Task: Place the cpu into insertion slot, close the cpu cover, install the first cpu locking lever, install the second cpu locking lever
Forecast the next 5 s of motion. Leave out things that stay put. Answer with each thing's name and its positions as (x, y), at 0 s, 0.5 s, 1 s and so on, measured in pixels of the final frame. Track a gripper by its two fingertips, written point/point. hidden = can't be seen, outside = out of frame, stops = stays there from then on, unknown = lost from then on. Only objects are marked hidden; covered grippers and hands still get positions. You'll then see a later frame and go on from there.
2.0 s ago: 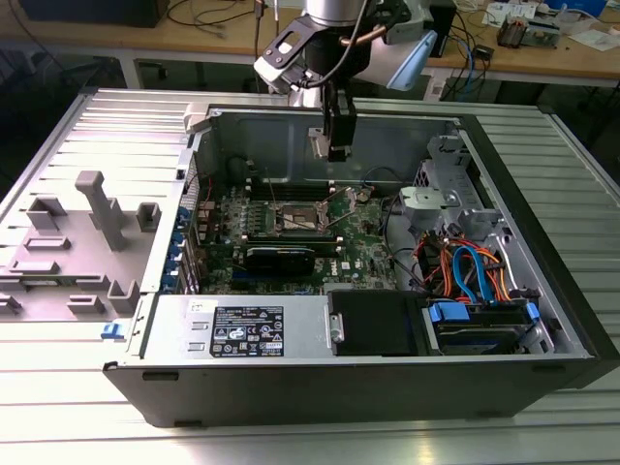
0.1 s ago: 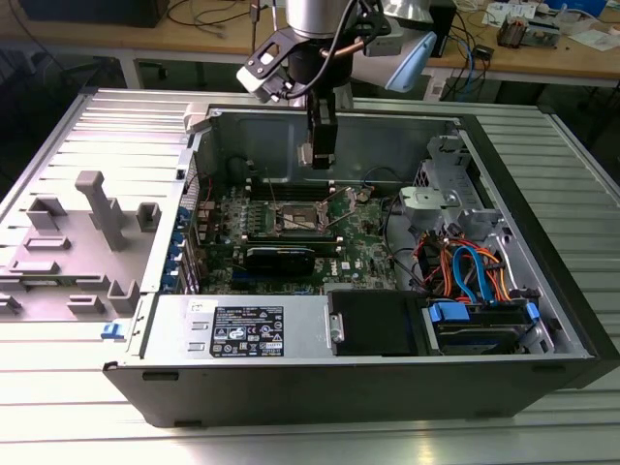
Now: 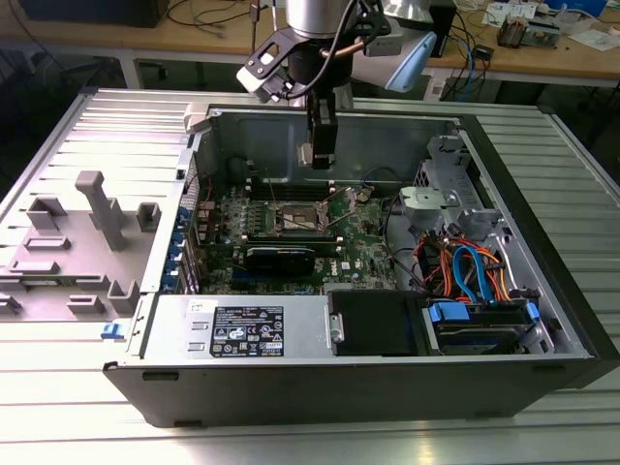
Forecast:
silver square CPU chip: (317, 154) (317, 154) (316, 156) (316, 159) (313, 163) (311, 169) (310, 175) (309, 177) stops
gripper: (320, 166)/(317, 146) (320, 166)/(317, 146) (320, 166)/(316, 146) (319, 170)/(316, 150) (317, 175)/(314, 155) (314, 181)/(312, 161) (314, 187)/(311, 167) (313, 191)/(310, 171) stops

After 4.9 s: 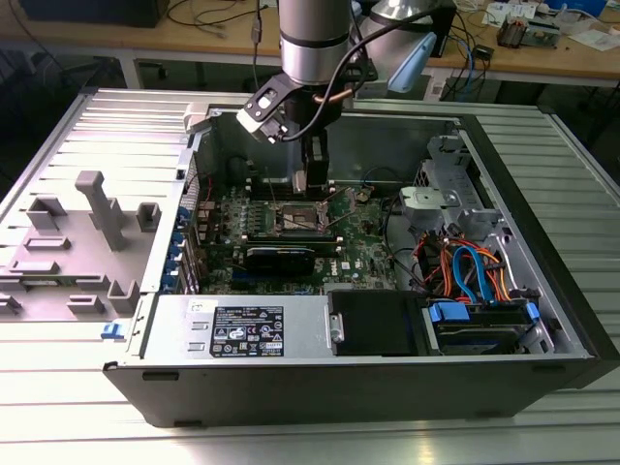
silver square CPU chip: (309, 180) (307, 183) (304, 185) (303, 189) (302, 193) (302, 193) (302, 193) (302, 194) (302, 196) stops
gripper: (313, 193)/(310, 173) (311, 195)/(308, 175) (308, 198)/(305, 178) (307, 202)/(305, 182) (307, 205)/(304, 185) (307, 206)/(304, 186) (307, 206)/(304, 186) (307, 206)/(304, 186) (306, 208)/(304, 188) (306, 213)/(304, 193) (305, 215)/(304, 195)

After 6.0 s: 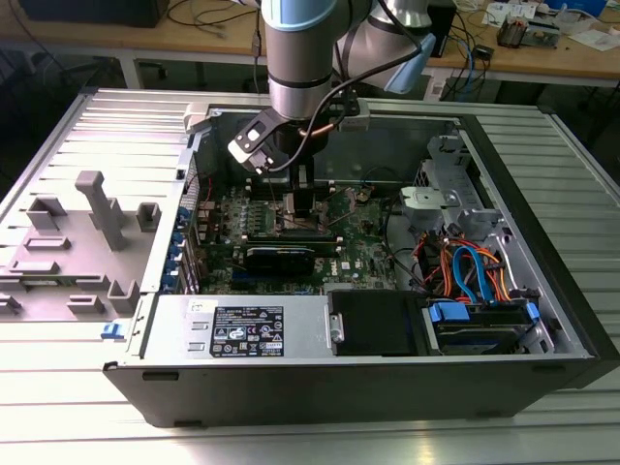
gripper: (302, 215)/(300, 195) (302, 215)/(300, 195) (302, 216)/(300, 196) (302, 218)/(300, 198) (301, 220)/(300, 201) (301, 225)/(300, 206) stops

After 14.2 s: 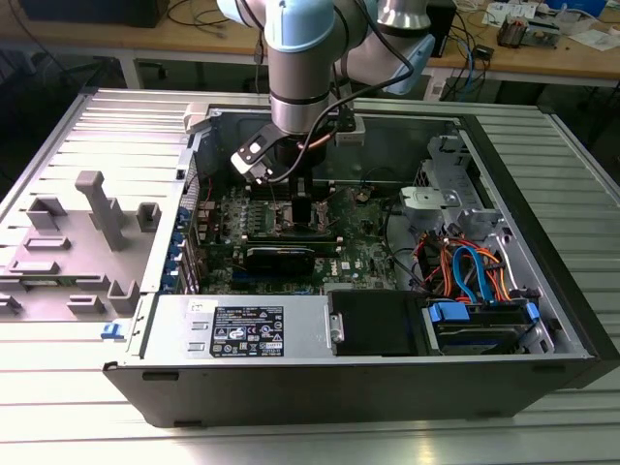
gripper: (301, 229)/(300, 203) (301, 226)/(300, 199) (301, 223)/(300, 200) (301, 218)/(300, 205) (301, 212)/(301, 211) (301, 212)/(301, 212) (301, 212)/(301, 212) (301, 212)/(301, 212) (303, 212)/(303, 212) stops

